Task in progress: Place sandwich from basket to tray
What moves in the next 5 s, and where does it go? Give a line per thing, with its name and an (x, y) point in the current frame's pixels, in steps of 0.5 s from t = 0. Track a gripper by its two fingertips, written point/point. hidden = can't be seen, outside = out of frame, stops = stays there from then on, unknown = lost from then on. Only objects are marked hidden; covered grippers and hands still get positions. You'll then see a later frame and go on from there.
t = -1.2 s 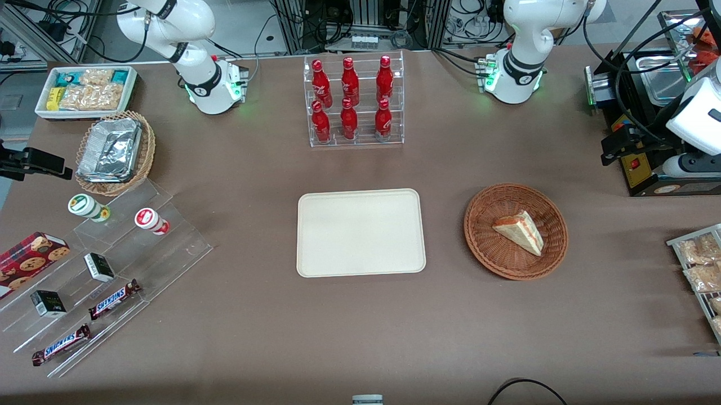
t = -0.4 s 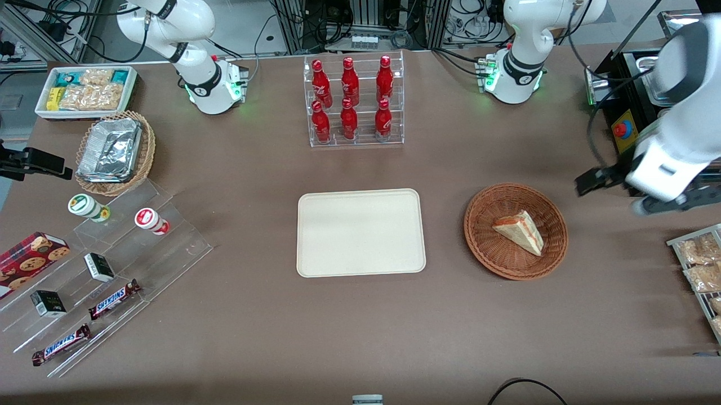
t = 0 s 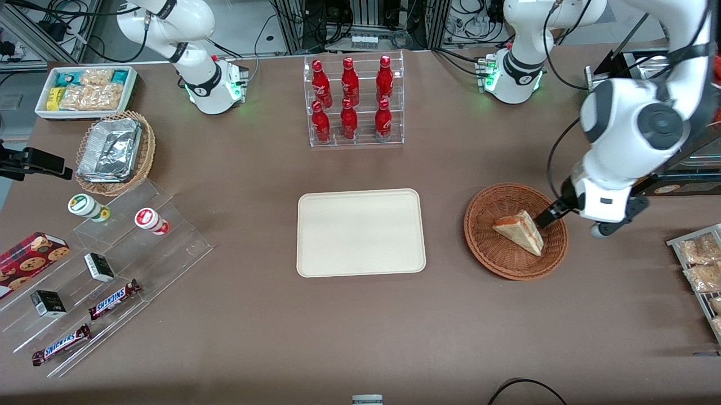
triangular sandwich: (519, 232) (519, 232) (519, 232) (522, 228) (525, 224) (483, 222) (413, 222) (363, 227) stops
gripper: (541, 225)/(567, 205) (522, 229)/(540, 206) (516, 234)/(533, 212) (513, 236)/(527, 216) (522, 228)/(527, 219) (481, 205)/(486, 201) (391, 208)/(397, 206) (358, 217)/(364, 217) (362, 219)/(368, 219) (354, 219)/(370, 219) (348, 218)/(382, 217)

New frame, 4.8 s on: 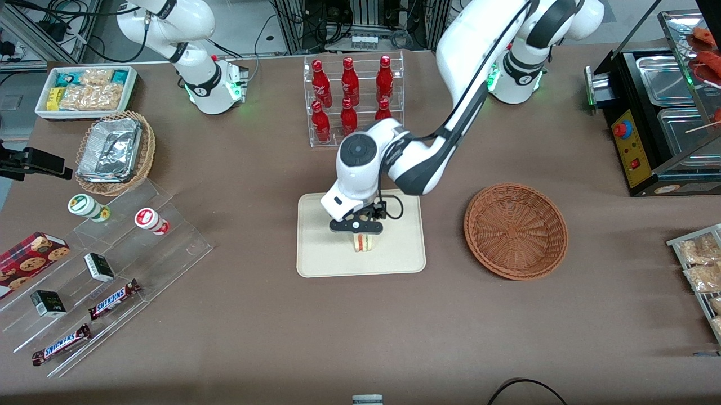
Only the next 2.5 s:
gripper: (344, 220)/(372, 221) (374, 219)/(412, 213) (474, 224)/(515, 211) (561, 193)/(607, 187) (606, 166)/(654, 165) (626, 166)/(677, 164)

